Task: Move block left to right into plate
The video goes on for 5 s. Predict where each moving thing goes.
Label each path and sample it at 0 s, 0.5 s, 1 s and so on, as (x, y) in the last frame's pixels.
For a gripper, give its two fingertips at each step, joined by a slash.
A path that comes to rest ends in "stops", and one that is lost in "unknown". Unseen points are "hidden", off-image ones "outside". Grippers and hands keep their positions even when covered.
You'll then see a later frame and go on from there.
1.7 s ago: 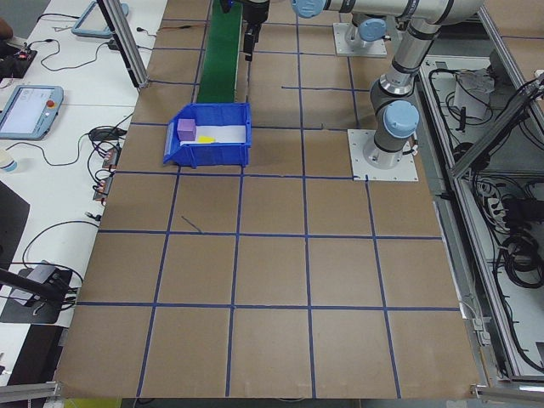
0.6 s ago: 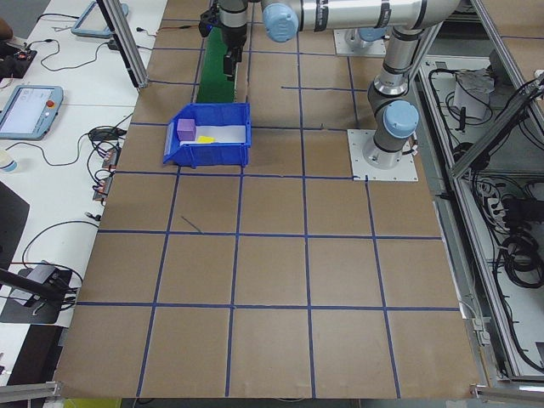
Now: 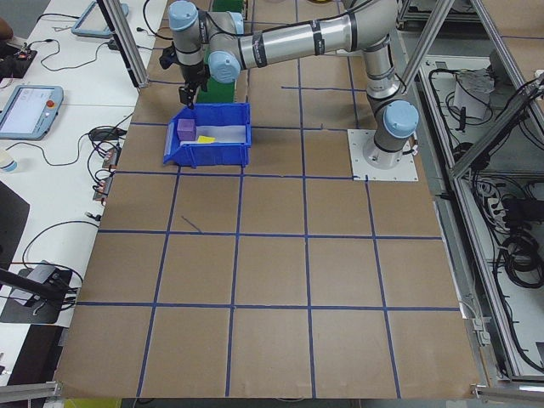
yellow cube: (205, 145) (205, 145) (205, 145) (205, 145) (203, 140) (201, 135) (202, 119) (207, 90) (210, 84) (214, 82) hidden
robot's left gripper: (192, 108)/(204, 93) (194, 123)/(216, 115) (194, 131)/(218, 132) (191, 140)/(213, 143) (196, 149)/(212, 152) (199, 151)/(205, 152) (201, 122)/(208, 122) (205, 90)/(213, 92) (202, 86)/(223, 89) (196, 80)/(219, 83) (172, 106)/(197, 107)

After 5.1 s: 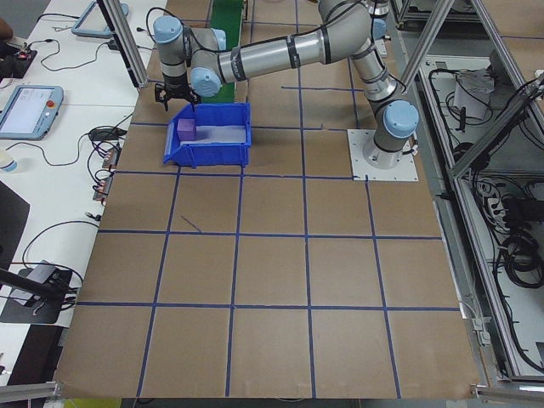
yellow cube: hidden hidden (218, 62) hidden hidden hidden hidden hidden hidden (221, 33) (221, 29)
purple cube: (186, 129) (186, 128) (185, 127) (189, 114) (197, 97) (205, 92) (213, 87) (214, 82) (216, 78) (217, 73) (217, 68)
robot's left gripper: (168, 111)/(193, 112) (171, 129)/(195, 130) (183, 137)/(189, 137) (185, 118)/(192, 118) (196, 96)/(203, 97) (207, 87)/(214, 88) (204, 89)/(224, 91) (208, 71)/(230, 73) (235, 54)/(259, 50) (237, 67)/(247, 54) (242, 72)/(244, 56)

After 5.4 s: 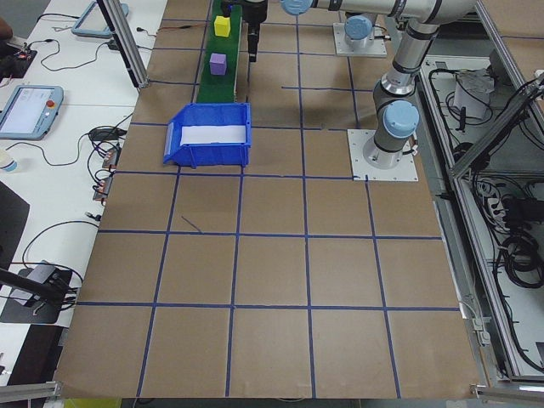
yellow cube: (222, 26) (222, 22) (223, 18) (223, 14) (224, 10) (224, 7) hidden hidden hidden hidden hidden
purple cube: (218, 64) (219, 59) (220, 54) (220, 49) (220, 45) (221, 40) (222, 36) (222, 32) (223, 27) (224, 23) (224, 19)
robot's right gripper: outside (224, 1)/outside (221, 3)/(226, 1) (221, 3)/(227, 2) (223, 6)/(228, 4) (223, 8)/(228, 5) (224, 12)/(226, 9) (226, 9)/(226, 7) outside outside outside

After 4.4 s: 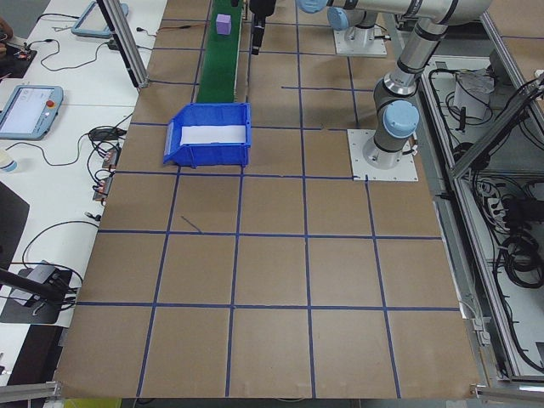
purple cube: (224, 24) (224, 20) (224, 16) (225, 12) (225, 9) (226, 5) (226, 2) hidden hidden hidden hidden
robot's right gripper: outside outside outside outside outside outside outside (222, 8)/(228, 5) (224, 10)/(227, 8) (235, 2)/(236, 0) outside

